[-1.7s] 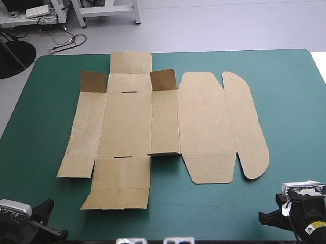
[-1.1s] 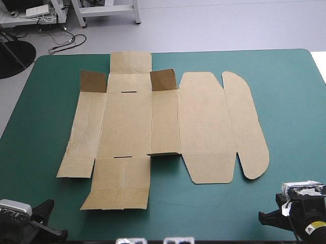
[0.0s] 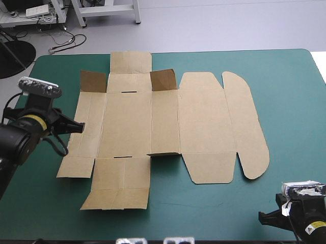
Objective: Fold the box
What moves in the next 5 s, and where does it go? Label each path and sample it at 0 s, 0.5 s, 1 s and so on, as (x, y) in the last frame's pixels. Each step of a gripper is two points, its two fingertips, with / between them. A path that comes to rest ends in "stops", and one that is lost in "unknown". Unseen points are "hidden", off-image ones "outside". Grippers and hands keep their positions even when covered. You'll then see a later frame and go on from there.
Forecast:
brown cardboard box: (160, 129) (160, 129) (160, 129) (160, 129) (160, 129) (159, 128) (158, 125) (173, 128) (187, 150) (194, 158) (194, 160)
left gripper: (56, 110)/(60, 111) (55, 120)/(56, 122) (54, 130)/(51, 133) (68, 136)/(56, 142) (80, 140)/(67, 146) (86, 133)/(77, 137) (90, 121)/(88, 123) (100, 102)/(98, 101) (134, 101)/(132, 99) (156, 102)/(156, 99) (161, 103)/(161, 100)
right gripper: (277, 196)/(280, 194) (277, 196)/(280, 194) (277, 196)/(280, 194) (277, 196)/(280, 194) (277, 196)/(280, 194) (277, 196)/(280, 194) (277, 196)/(280, 194) (277, 196)/(280, 194) (277, 196)/(280, 194) (277, 194)/(281, 193) (282, 156)/(285, 154)

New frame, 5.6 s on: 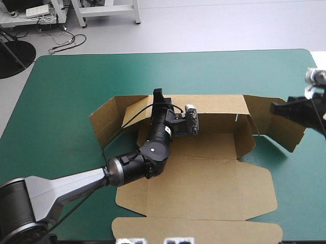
brown cardboard box: (194, 162) (195, 161) (192, 162) (188, 163) (187, 162) (186, 163) (184, 163) (186, 163) (190, 162) (193, 161) (193, 161)
left gripper: (162, 105)/(162, 102) (162, 105)/(162, 102) (162, 105)/(162, 102) (162, 105)/(162, 102) (163, 105)/(163, 101) (164, 104)/(164, 101) (164, 104)/(164, 101) (167, 103)/(166, 99) (170, 100)/(170, 97) (175, 100)/(174, 95) (186, 106)/(187, 98)
right gripper: (289, 99)/(292, 98) (270, 85)/(273, 84) (255, 100)/(257, 102) (245, 118)/(247, 119) (240, 132)/(243, 133) (232, 139)/(234, 141) (229, 143)/(232, 145) (233, 137)/(236, 138) (238, 128)/(241, 128) (242, 121)/(246, 120) (242, 121)/(246, 120)

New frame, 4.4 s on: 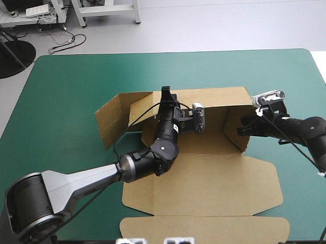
brown cardboard box: (193, 161) (193, 161) (192, 161) (189, 158) (185, 155) (182, 152) (182, 148) (182, 149) (181, 144) (181, 125) (180, 107)
left gripper: (173, 99)/(172, 95) (185, 105)/(185, 97) (194, 110)/(195, 100) (136, 108)/(137, 102) (77, 107)/(80, 105) (32, 105)/(37, 107) (32, 105)/(36, 106) (30, 102)/(34, 103) (31, 95)/(35, 97) (47, 86)/(49, 88) (62, 76)/(63, 79)
right gripper: (242, 120)/(246, 120) (242, 121)/(246, 120) (242, 121)/(245, 120) (233, 117)/(238, 117) (225, 114)/(230, 113) (218, 104)/(226, 104) (220, 87)/(234, 86) (223, 99)/(235, 98) (222, 104)/(226, 103) (235, 82)/(239, 81) (246, 61)/(251, 61)

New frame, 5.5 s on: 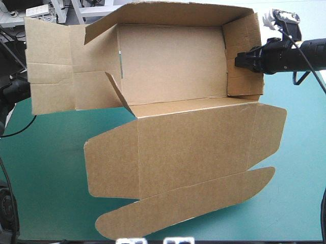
brown cardboard box: (169, 109) (186, 115) (187, 110) (184, 105) (172, 115) (169, 123) (157, 122) (146, 124) (158, 130) (159, 159) (159, 166)
left gripper: (69, 66)/(70, 69) (106, 59)/(106, 62) (113, 63)/(114, 66) (113, 63)/(114, 66) (112, 69)/(113, 73) (114, 76)/(114, 80) (109, 83)/(109, 87) (99, 87)/(99, 91) (111, 94)/(110, 96) (118, 107)/(112, 106) (123, 116)/(114, 114)
right gripper: (237, 62)/(242, 63) (240, 66)/(246, 66) (239, 63)/(244, 64) (235, 62)/(240, 63) (215, 67)/(220, 67) (206, 73)/(212, 73) (195, 73)/(200, 73) (186, 78)/(191, 78) (194, 82)/(199, 82) (200, 109)/(205, 109) (199, 120)/(204, 120)

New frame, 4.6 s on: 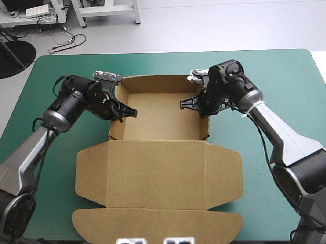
brown cardboard box: (159, 165) (159, 166) (159, 168) (159, 167) (161, 162) (162, 155) (162, 152) (166, 152) (213, 144) (273, 133) (274, 130)
left gripper: (119, 111)/(113, 109) (124, 117)/(115, 115) (127, 123)/(116, 120) (129, 126)/(117, 121) (131, 113)/(120, 109) (126, 90)/(115, 86) (62, 69)/(66, 69) (43, 153)/(49, 155) (39, 190)/(43, 191) (30, 188)/(34, 189) (30, 188)/(34, 189)
right gripper: (201, 115)/(206, 115) (198, 121)/(204, 121) (196, 126)/(203, 125) (194, 124)/(206, 123) (196, 105)/(210, 104) (202, 87)/(217, 86) (205, 91)/(218, 92) (206, 102)/(212, 102) (256, 99)/(260, 99) (321, 89)/(325, 90) (323, 77)/(325, 79)

